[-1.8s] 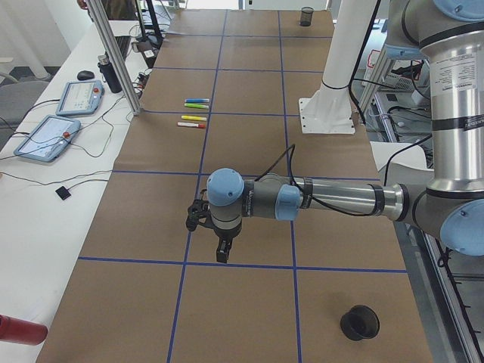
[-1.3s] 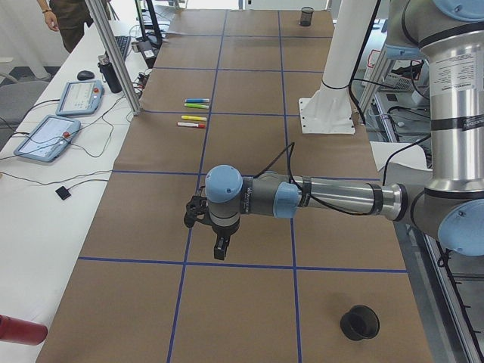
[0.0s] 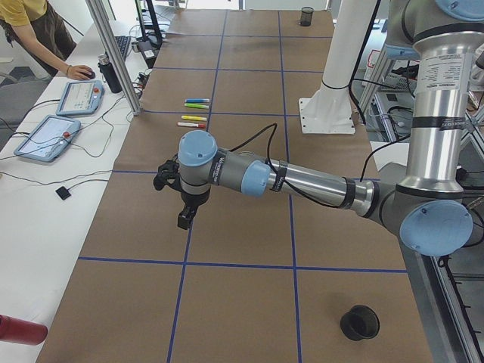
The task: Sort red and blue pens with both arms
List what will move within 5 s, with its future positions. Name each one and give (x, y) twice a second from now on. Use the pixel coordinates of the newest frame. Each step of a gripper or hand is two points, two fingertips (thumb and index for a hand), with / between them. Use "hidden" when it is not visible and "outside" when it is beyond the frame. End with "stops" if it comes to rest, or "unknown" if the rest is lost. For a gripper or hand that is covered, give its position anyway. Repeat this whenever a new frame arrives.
hand on the left: (87, 70)/(93, 73) (87, 70)/(93, 73) (87, 70)/(93, 73) (87, 70)/(93, 73) (86, 68)/(92, 70) (83, 62)/(89, 64) (86, 57)/(93, 57) (93, 51)/(101, 51) (100, 45)/(108, 45) (99, 45)/(106, 47) (96, 47)/(102, 49)
robot's left gripper: (187, 226)/(201, 202) (183, 226)/(198, 203) (182, 231)/(197, 208) (182, 233)/(197, 210) (182, 234)/(197, 211) (181, 238)/(196, 216) (179, 243)/(195, 220) stops
robot's right gripper: (230, 3)/outside (220, 28)/(215, 23) (219, 61)/(219, 53) (210, 85)/(211, 75) (208, 97)/(209, 87) (207, 102)/(208, 93) (207, 103)/(207, 96) (205, 105)/(206, 99) stops

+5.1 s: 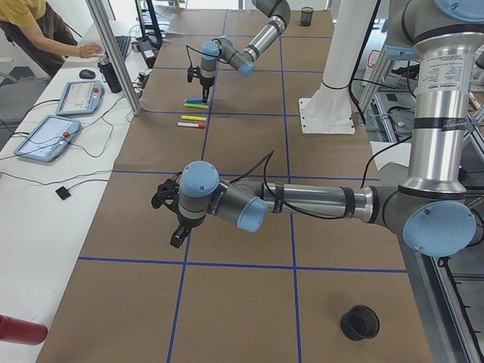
blue pen: (197, 101) (201, 88) (208, 73) (218, 53) (228, 33) (241, 22) (257, 15) (271, 8) (286, 5) (300, 2) (305, 1)
hand on the left: (95, 47)/(102, 49) (89, 61)/(96, 63) (85, 70)/(91, 72) (84, 67)/(90, 69) (85, 63)/(92, 64) (97, 56)/(104, 58) (91, 64)/(98, 67) (87, 70)/(93, 73) (86, 70)/(93, 74) (86, 70)/(92, 74) (83, 54)/(89, 57)
robot's left gripper: (179, 242)/(195, 219) (180, 243)/(195, 220) (181, 244)/(195, 220) (185, 247)/(198, 223) (186, 248)/(198, 223) (190, 255)/(198, 229) (190, 252)/(199, 226) (190, 251)/(199, 225) (188, 249)/(197, 223) (187, 246)/(196, 220) (186, 246)/(196, 220)
robot's right gripper: (205, 103)/(205, 101) (206, 95)/(206, 93) (218, 75)/(217, 73) (227, 53)/(226, 51) (237, 34)/(236, 33) (250, 21)/(249, 19) (265, 14)/(265, 13) (280, 7)/(280, 5) outside (308, 1)/(309, 1) (312, 0)/(313, 0)

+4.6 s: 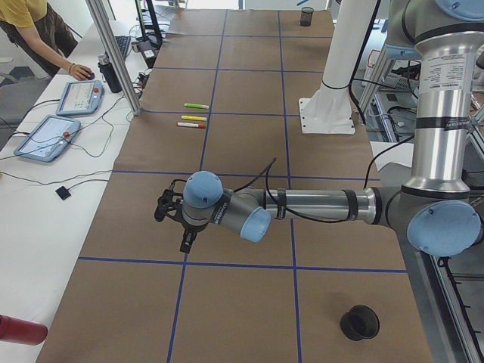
blue pen: (304, 1) (305, 2) (307, 2) (308, 3) (308, 5) (307, 8) (307, 12) (306, 15) stops
hand on the left: (85, 70)/(92, 74) (83, 48)/(88, 51) (80, 25)/(83, 29) (78, 7)/(79, 11) outside outside outside outside outside outside outside
robot's right gripper: (311, 1)/(312, 1) (312, 1)/(313, 0) (312, 2)/(314, 2) (312, 4)/(314, 4) (312, 5)/(314, 5) (313, 7)/(314, 7) (311, 8)/(314, 8) (306, 2)/(315, 2) outside outside outside

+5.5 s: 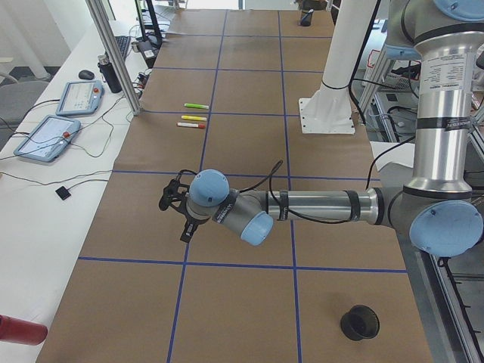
hand on the left: outside outside (374, 33)/(375, 38) outside outside outside outside outside outside (395, 95)/(398, 91) outside
robot's left gripper: (187, 234)/(199, 209) (187, 210)/(199, 188) (186, 182)/(195, 161) (188, 157)/(197, 140) (190, 139)/(198, 124) (192, 130)/(199, 117) (196, 126)/(201, 114) (199, 126)/(203, 115) (197, 130)/(201, 120) (201, 131)/(203, 124) (202, 129)/(204, 125)
robot's right gripper: outside (218, 7)/outside (226, 7)/(227, 0) (240, 8)/(241, 1) stops

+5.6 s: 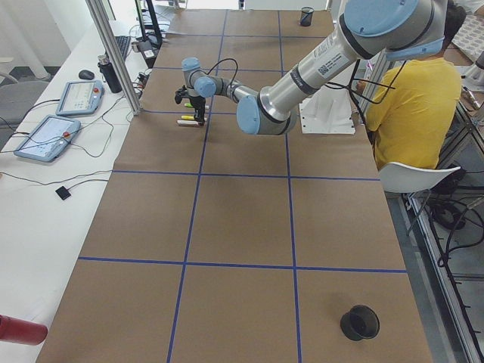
white pen with red cap: (191, 123) (198, 123) (206, 123) (213, 128) (218, 151) (231, 190) (249, 233) (286, 276) (313, 276) (339, 276) (357, 276)
robot's left gripper: (202, 127)/(203, 124) (203, 118)/(204, 116) (214, 121)/(215, 119) (229, 135)/(231, 132) (234, 158)/(236, 155) (244, 194)/(245, 189) (270, 238)/(270, 232) (307, 272)/(305, 266) (346, 280)/(343, 274) (368, 268)/(364, 262) (374, 264)/(370, 259)

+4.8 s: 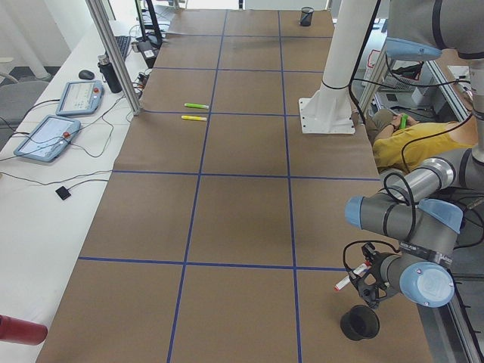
white pen with red cap: (354, 275) (360, 277) (366, 279) (366, 289) (373, 306) (379, 316) stops
hand on the right: (408, 119)/(406, 115) (408, 119)/(406, 115) (409, 120)/(406, 115) (412, 121)/(410, 116) outside outside outside (418, 121)/(415, 116) stops
robot's left gripper: (372, 264)/(368, 258) (376, 264)/(371, 260) (380, 263)/(375, 260) (382, 272)/(377, 268) (390, 294)/(384, 289) (398, 297)/(392, 293) (399, 294)/(393, 290) (396, 293)/(390, 290) stops

